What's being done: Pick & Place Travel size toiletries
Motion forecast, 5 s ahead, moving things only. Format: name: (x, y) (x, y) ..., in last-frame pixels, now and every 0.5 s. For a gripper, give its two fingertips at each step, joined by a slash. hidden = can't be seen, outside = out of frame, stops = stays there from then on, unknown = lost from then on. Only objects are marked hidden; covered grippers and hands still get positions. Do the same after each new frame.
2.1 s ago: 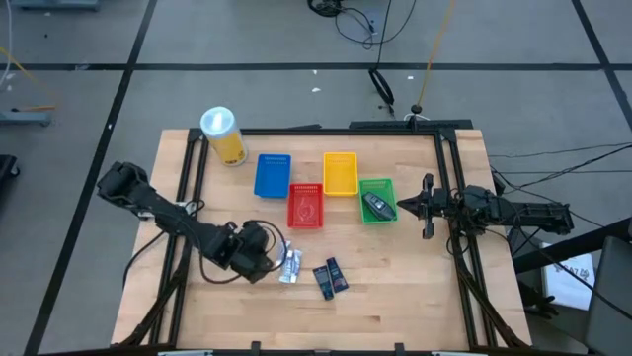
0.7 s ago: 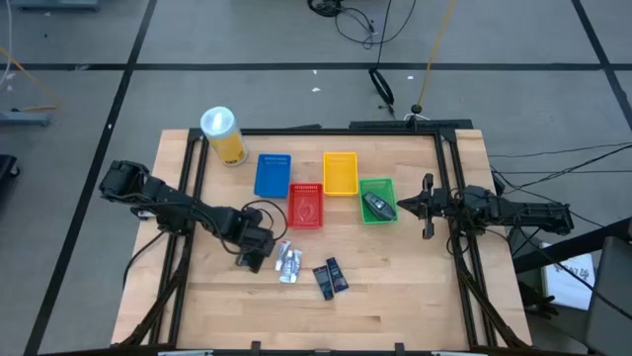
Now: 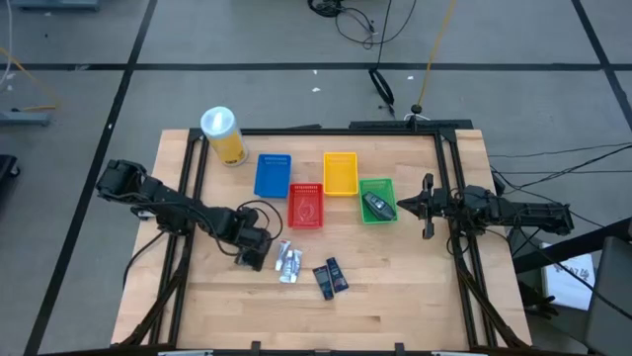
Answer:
small gray toiletry packet: hidden hidden hidden hidden (257, 253) (259, 245) (264, 220) (270, 183) (272, 168) stops
robot's left gripper: (242, 237)/(255, 242) (255, 243)/(266, 250) (254, 244)/(265, 251) (260, 248)/(263, 250) (262, 249)/(262, 249) (262, 244)/(262, 244) (270, 219)/(270, 219) (271, 171)/(271, 171) (275, 163)/(275, 163) stops

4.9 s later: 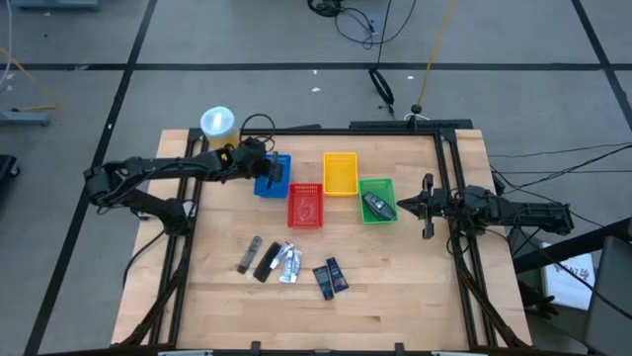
robot's left gripper: (274, 163)/(274, 163) (274, 166)/(279, 168) (276, 169)/(285, 174) (280, 211)/(284, 219) (256, 250)/(262, 256) (241, 245)/(253, 253) (241, 246)/(256, 257) (241, 248)/(253, 256) (243, 250)/(247, 253) (238, 249)/(242, 251) (238, 248)/(239, 248)

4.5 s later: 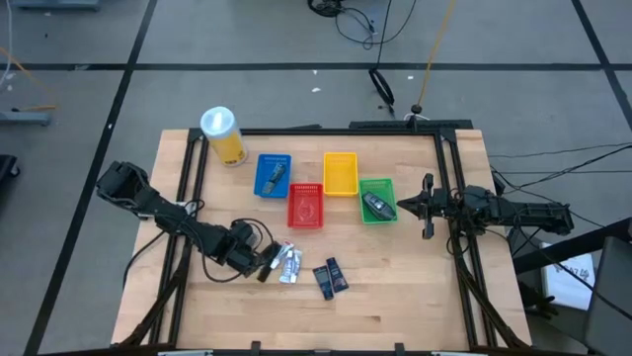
small gray toiletry packet: hidden hidden (246, 254) (246, 255) (246, 256) (246, 256) (246, 256) (246, 254) (246, 250) (258, 213) (270, 175)
robot's left gripper: (238, 249)/(242, 251) (238, 248)/(239, 248) (255, 242)/(255, 242) (243, 240)/(254, 249) (236, 242)/(250, 253) (235, 248)/(248, 255) (245, 252)/(249, 255) (245, 248)/(247, 249) (248, 240)/(248, 240) (263, 209)/(263, 209) (276, 157)/(276, 157)

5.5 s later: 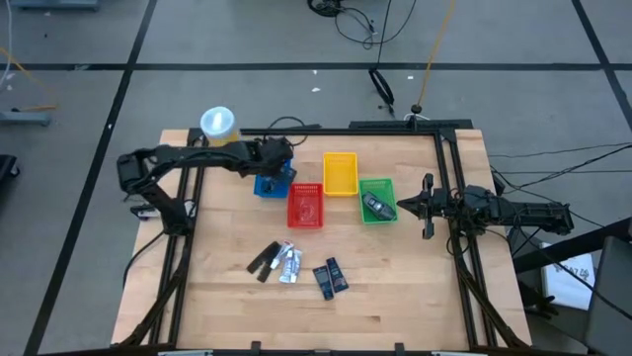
robot's left gripper: (278, 165)/(278, 165) (279, 174)/(281, 175) (276, 169)/(286, 175) (269, 185)/(273, 197) (256, 226)/(257, 240) (260, 255)/(259, 268) (278, 263)/(279, 274) (277, 250)/(282, 260) (277, 250)/(283, 259) (274, 250)/(280, 257) (276, 252)/(277, 253)

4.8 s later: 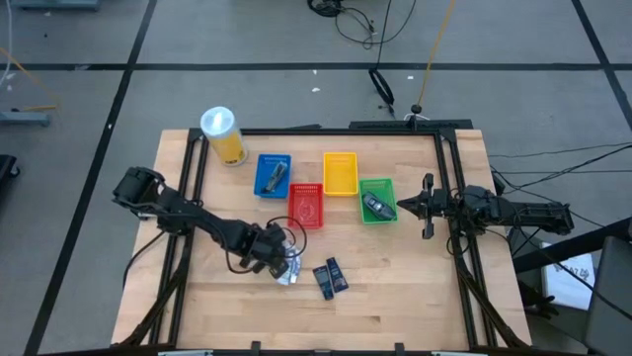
small white toothpaste tube: (280, 254) (278, 242) (291, 220) (296, 199) (301, 201) (306, 204) (305, 206) (305, 209) stops
robot's left gripper: (276, 253)/(277, 255) (281, 242)/(281, 243) (296, 219)/(296, 220) (301, 198)/(301, 198) (308, 200)/(309, 200) (307, 205)/(309, 206) (309, 206)/(315, 214) (292, 235)/(297, 248) (287, 262)/(293, 273) (283, 263)/(291, 274) (286, 261)/(292, 268)

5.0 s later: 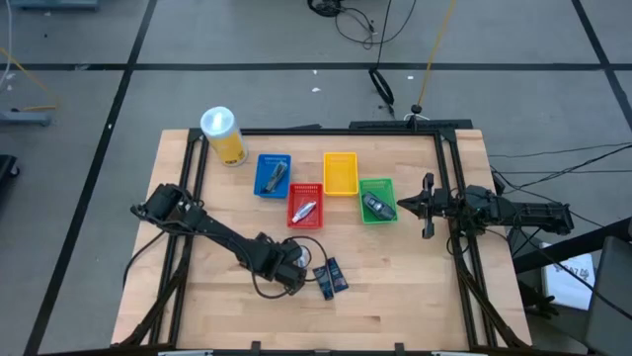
small white toothpaste tube: hidden (292, 266) (292, 260) (288, 247) (285, 245) (291, 255) (291, 217) (297, 200) (303, 199) stops
robot's left gripper: (286, 261)/(292, 268) (290, 263)/(291, 264) (291, 257)/(292, 258) (290, 247)/(290, 248) (287, 239)/(287, 239) (297, 260)/(297, 261) (296, 218)/(296, 219) (303, 196)/(303, 196) (309, 196)/(310, 196) stops

